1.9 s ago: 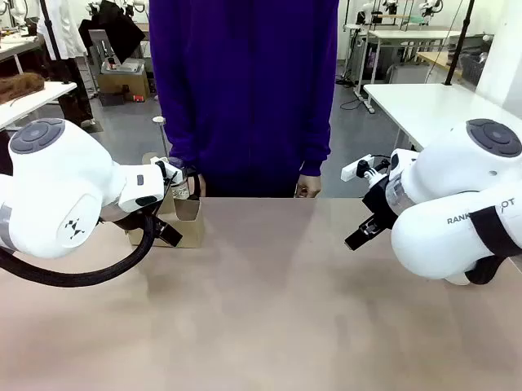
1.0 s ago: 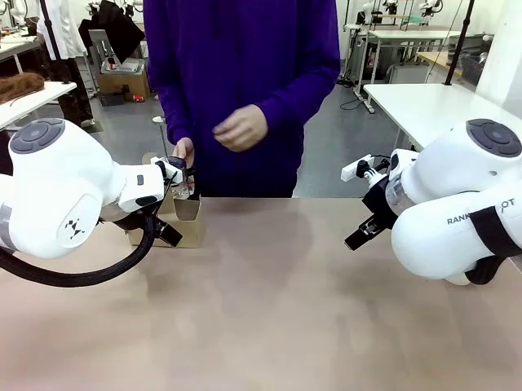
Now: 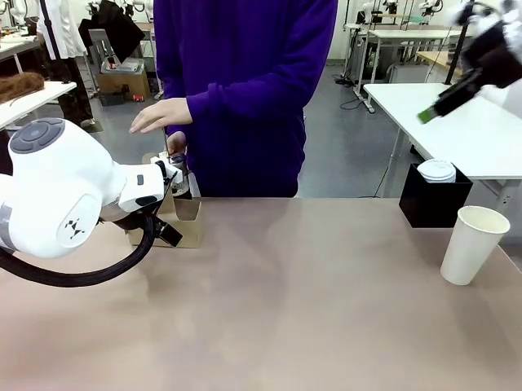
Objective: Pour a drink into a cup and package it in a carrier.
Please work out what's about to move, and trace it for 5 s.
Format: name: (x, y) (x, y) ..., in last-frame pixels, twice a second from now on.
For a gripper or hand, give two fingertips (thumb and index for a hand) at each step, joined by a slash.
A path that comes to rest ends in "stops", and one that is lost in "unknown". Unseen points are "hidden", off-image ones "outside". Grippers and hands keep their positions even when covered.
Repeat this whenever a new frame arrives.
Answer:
glass French press: (177, 180) (177, 180) (177, 180) (177, 180) (177, 180) (177, 180) (177, 180) (177, 180) (174, 180) (170, 143) (185, 140)
hand on the left: (171, 153)/(182, 159) (171, 153)/(182, 159) (171, 153)/(182, 159) (171, 153)/(182, 159) (171, 153)/(182, 159) (171, 153)/(182, 159) outside outside (158, 153)/(149, 167) (156, 116)/(153, 132) (169, 112)/(168, 133)
hand on the right: (147, 125)/(130, 129) (149, 127)/(131, 132) (151, 136)/(133, 141) (152, 143)/(135, 149) (153, 145)/(135, 151) (153, 146)/(135, 152) (156, 153)/(140, 159) (163, 159)/(148, 155) (169, 162)/(153, 158) (167, 121)/(151, 118) (188, 110)/(169, 108)
robot's right gripper: (440, 103)/(419, 120) (518, 136)/(510, 150) outside outside outside outside (502, 231)/(504, 249) (484, 237)/(487, 255) (467, 237)/(469, 254) (454, 235)/(455, 250) (454, 235)/(454, 249)

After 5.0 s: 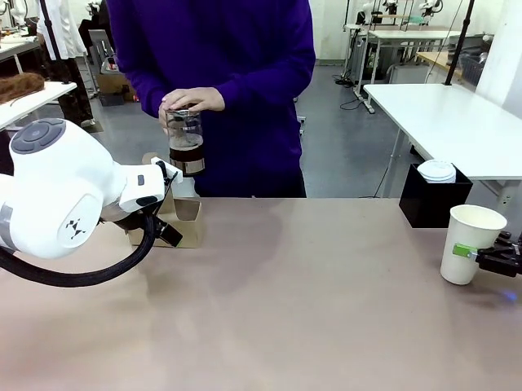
glass French press: (185, 140) (210, 125) (234, 127) (257, 130) (277, 136) (283, 143) (284, 143) (287, 139) (291, 137) (289, 141) (286, 146)
white paper cup: (470, 245) (454, 191) (402, 189) (350, 186) (318, 187) stops
hand on the left: (169, 112)/(168, 133) (198, 91)/(193, 117) (222, 95)/(217, 117) (247, 99)/(240, 117) (273, 106)/(264, 118) (293, 114)/(282, 123) (301, 115)/(291, 123) (306, 112)/(297, 118) (311, 109)/(305, 117) (301, 111)/(296, 121) (288, 114)/(282, 127)
hand on the right: (188, 110)/(169, 108) (218, 91)/(203, 89) (238, 87)/(233, 90) (259, 82)/(262, 92) (281, 84)/(293, 98) (293, 99)/(314, 116) (297, 103)/(319, 124) (302, 103)/(324, 124) (307, 103)/(330, 127) (300, 102)/(322, 124) (290, 101)/(310, 119)
robot's right gripper: (454, 235)/(454, 249) (445, 183)/(442, 194) (353, 162)/(346, 168) (313, 173)/(303, 178) (312, 181)/(302, 186) stops

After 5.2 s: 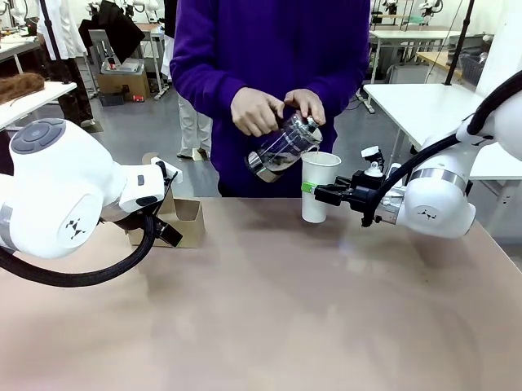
glass French press: (285, 148) (236, 156) (166, 179) (162, 179) stops
white plastic lid: hidden hidden hidden hidden hidden hidden hidden (372, 102) (327, 149) (321, 161) (321, 161)
hand on the left: (282, 116)/(277, 129) (222, 129)/(220, 145) (167, 152)/(163, 165) (161, 160)/(153, 169) (176, 177)/(169, 184) (223, 195)/(219, 201) (261, 185)/(258, 203) (293, 166)/(292, 212) (300, 169)/(303, 207) (304, 167)/(305, 204) (296, 168)/(299, 203)
hand on the right: (285, 100)/(305, 116) (229, 106)/(229, 117) (169, 150)/(149, 151) (249, 157)/(246, 162) (331, 154)/(342, 162) (400, 147)/(413, 155) (411, 138)/(416, 142) (374, 95)/(367, 92) (317, 139)/(321, 152) (303, 153)/(308, 168) (311, 138)/(323, 152)

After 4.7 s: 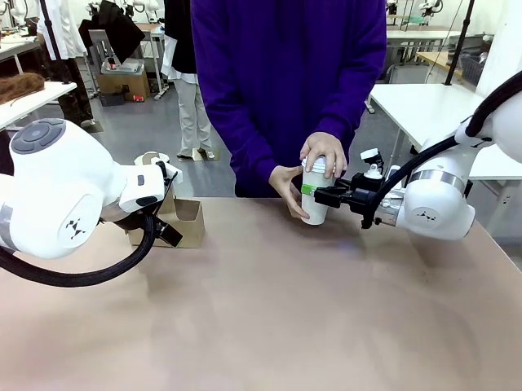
glass French press: (159, 179) (159, 179) (159, 179) (166, 177) (172, 175) (179, 173) (287, 156) (368, 128) (395, 97) (420, 74) (438, 75)
white paper cup: (318, 190) (318, 189) (318, 189) (327, 165) (337, 140) (346, 116) (365, 102) (376, 93) stops
white plastic lid: (321, 163) (321, 160) (321, 160) (332, 132) (342, 103) (352, 75) (373, 57) (386, 45) stops
hand on the left: (304, 168)/(305, 205) (290, 169)/(294, 201) (214, 195)/(207, 199) (207, 181)/(198, 184) (199, 166)/(190, 169) (192, 152)/(181, 155) (283, 139)/(278, 145) (352, 112)/(351, 122) outside outside (431, 65)/(430, 74)
hand on the right: (301, 157)/(308, 170) (318, 125)/(334, 139) (339, 178)/(343, 184) (337, 182)/(338, 188) (334, 186)/(333, 192) (332, 191)/(329, 196) outside outside outside outside outside
robot's left gripper: (178, 244)/(151, 226) (178, 244)/(151, 226) (178, 244)/(151, 226) (178, 244)/(151, 226) (178, 244)/(151, 226) (178, 244)/(151, 226) (179, 244)/(151, 226) (179, 244)/(151, 226) (179, 244)/(151, 226) (170, 226)/(141, 210) (150, 174)/(114, 164)
robot's right gripper: (313, 183)/(302, 188) (313, 182)/(302, 187) (313, 182)/(302, 187) (313, 182)/(302, 187) (314, 173)/(304, 178) (335, 110)/(327, 114) (362, 84)/(357, 87) stops

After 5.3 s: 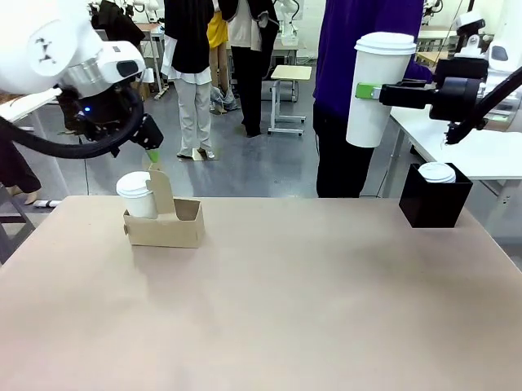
cardboard cup carrier: (163, 214) (163, 214) (163, 214) (163, 214) (163, 214) (164, 211) (175, 197) (207, 201) (253, 238) (272, 260) (273, 268)
white lidded cup: (142, 205) (142, 205) (142, 205) (142, 205) (142, 205) (142, 201) (151, 187) (181, 188) (227, 226) (247, 249) (249, 258)
hand on the left: outside outside outside outside outside (322, 127)/(316, 128) (288, 116)/(284, 118) (264, 118)/(260, 121) (242, 123)/(238, 127) (241, 125)/(237, 130) outside
robot's left gripper: (156, 160)/(119, 153) (177, 157)/(140, 155) (171, 169)/(149, 168) (168, 168)/(152, 167) (158, 170)/(157, 170) (159, 170)/(157, 170) (163, 145)/(162, 145) (206, 146)/(205, 146) (253, 184)/(252, 184) (278, 211)/(277, 211) (278, 222)/(277, 222)

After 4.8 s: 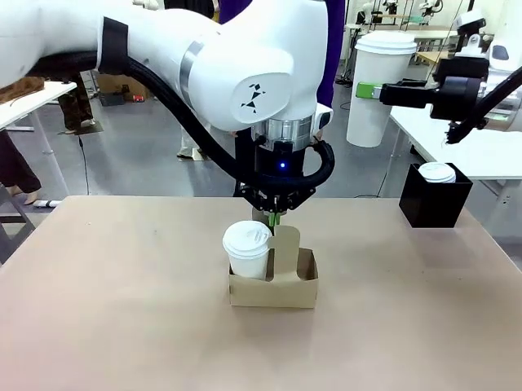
white paper cup: (376, 92) (376, 92) (376, 96) (376, 150) (356, 172) (353, 178) (331, 196) (312, 214) (305, 225) (304, 234) (303, 243)
white plastic lid: (386, 42) (386, 42) (385, 47) (381, 103) (364, 135) (361, 142) (338, 161) (318, 179) (310, 190) (307, 202) (306, 215)
hand on the left: outside (209, 153)/(205, 159) (205, 164)/(201, 169) (225, 173)/(224, 180) (223, 191)/(223, 197) (209, 195)/(206, 202) (204, 197)/(200, 204) (218, 195)/(215, 201) (226, 194)/(222, 200) stops
hand on the right: outside outside (299, 152)/(297, 156) (312, 175)/(309, 181) (317, 174)/(314, 180) (314, 181)/(312, 188) outside outside (331, 193)/(333, 200) stops
robot's left gripper: (278, 222)/(277, 222) (279, 220)/(278, 220) (291, 208)/(255, 206) (256, 176)/(219, 172) (194, 177)/(167, 160) (201, 184)/(176, 164) (182, 206)/(164, 186) (160, 223)/(148, 200) (152, 223)/(144, 201) stops
robot's right gripper: (362, 87)/(357, 89) (362, 87)/(357, 89) (361, 93)/(357, 95) (354, 146)/(369, 152) (337, 164)/(348, 178) (336, 168)/(346, 183) (313, 186)/(326, 202) (290, 207)/(304, 224) (283, 217)/(298, 233) (283, 227)/(299, 243) (283, 238)/(300, 254)

